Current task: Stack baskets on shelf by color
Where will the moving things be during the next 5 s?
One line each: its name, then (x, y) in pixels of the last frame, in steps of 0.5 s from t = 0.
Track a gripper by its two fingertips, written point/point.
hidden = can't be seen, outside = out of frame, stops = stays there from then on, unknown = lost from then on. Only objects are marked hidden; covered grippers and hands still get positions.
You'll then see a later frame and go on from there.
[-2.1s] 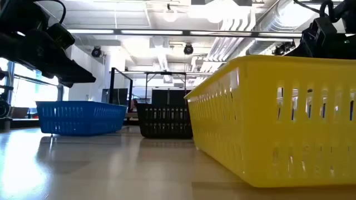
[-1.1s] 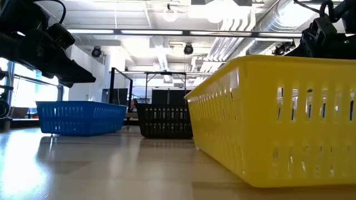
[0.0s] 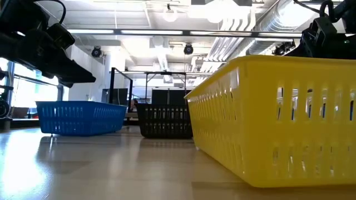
black plastic basket: (166, 121) (166, 121) (166, 121) (166, 121) (166, 121) (166, 121) (166, 121) (166, 121) (165, 121) (164, 109) (168, 78)
robot's left gripper: (95, 81)/(92, 77) (93, 83)/(94, 74) (95, 79)/(97, 68) (107, 31)/(107, 20) (122, 27)/(126, 17) (133, 55)/(140, 47) (142, 79)/(150, 73) (139, 101)/(148, 96) (137, 120)/(147, 116) (147, 115)/(148, 115) (153, 84)/(154, 84)

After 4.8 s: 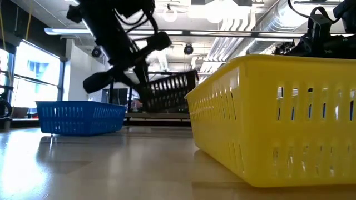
black plastic basket: (169, 92) (166, 57) (157, 56) (174, 69) (178, 88) (181, 99) (182, 101) (183, 102) stops
robot's left gripper: (152, 98)/(153, 98) (153, 66)/(153, 66) (145, 59)/(145, 59) (161, 72)/(161, 72) (165, 91)/(165, 91) (166, 99)/(166, 99) (165, 100)/(168, 98) (163, 95)/(167, 93) (163, 68)/(166, 65) (152, 43)/(154, 40) (147, 33)/(149, 29)
robot's right gripper: (273, 62)/(273, 70) (273, 62)/(273, 70) (273, 62)/(273, 70) (273, 63)/(273, 70) (273, 62)/(273, 70) (273, 62)/(273, 70) (273, 62)/(273, 70) (274, 61)/(274, 69) (278, 31)/(275, 39) (275, 30)/(272, 38) (278, 44)/(273, 51)

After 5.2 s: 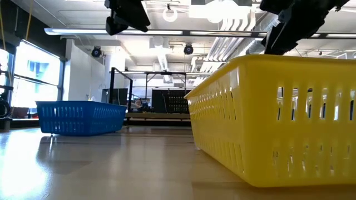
robot's right gripper: (271, 51)/(265, 56) (265, 93)/(259, 95) (266, 122)/(259, 122) (267, 118)/(267, 118) (245, 71)/(245, 71) (233, 66)/(233, 66) (228, 84)/(228, 84) (229, 102)/(229, 102) (229, 102)/(229, 102) (229, 103)/(228, 101) (229, 101)/(228, 99)

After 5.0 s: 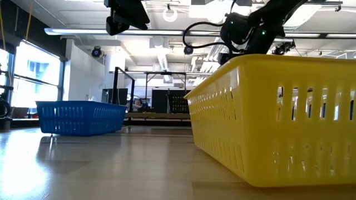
yellow plastic basket: (279, 119) (279, 119) (279, 119) (279, 119) (279, 119) (279, 119) (279, 119) (279, 119) (279, 119) (278, 118) (264, 111)
robot's left gripper: (146, 29)/(148, 24) (143, 31)/(144, 25) (141, 31)/(142, 26) (150, 12)/(150, 4) (161, 7)/outside outside (194, 9)/(183, 5) (201, 43)/(191, 46) (197, 58)/(187, 62) (199, 89)/(187, 95) (200, 113)/(191, 118)
robot's right gripper: (229, 101)/(228, 99) (229, 98)/(228, 96) (229, 89)/(230, 87) (226, 67)/(227, 67) (220, 26)/(222, 28) (228, 32)/(229, 34) stops

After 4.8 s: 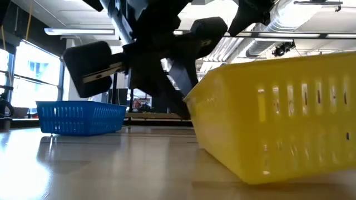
yellow plastic basket: (277, 117) (245, 102) (212, 87) (189, 85) (167, 85) (146, 86) (140, 93) (139, 97) (140, 98) (145, 103) (145, 103)
robot's left gripper: (199, 113)/(188, 119) (195, 109)/(194, 109) (183, 79)/(183, 79) (166, 53)/(166, 53) (157, 58)/(157, 58) (152, 71)/(152, 71) (151, 86)/(151, 86) (150, 88)/(152, 87) (149, 88)/(154, 87) (154, 84)/(159, 83) (155, 83)/(160, 83)
robot's right gripper: (229, 33)/(231, 35) (229, 33)/(231, 36) (229, 36)/(231, 37) (229, 44)/(232, 45) (230, 45)/(233, 46) (231, 46)/(234, 47) (232, 47)/(234, 47) (234, 48)/(236, 49) (236, 49)/(238, 50) (236, 49)/(238, 50) (242, 52)/(243, 53)

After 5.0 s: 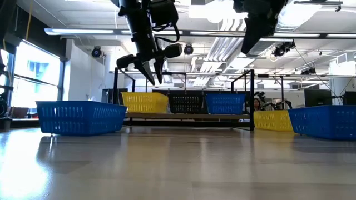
blue plastic basket: (332, 122) (332, 122) (332, 122) (332, 122) (331, 121) (329, 115) (326, 109) (307, 95) (261, 68) (216, 42) (222, 75)
robot's left gripper: (155, 83)/(160, 83) (162, 77)/(167, 76) (168, 49)/(172, 47) (164, 3)/outside outside outside outside outside outside (146, 8)/(147, 2) (147, 12)/(148, 7)
robot's right gripper: (242, 52)/(243, 53) (261, 49)/(262, 53) (305, 40)/(303, 45) (339, 36)/(330, 40) outside/(350, 79) outside outside (325, 51)/(325, 51) (249, 17)/(249, 17) (227, 30)/(227, 30) (229, 68)/(229, 68)

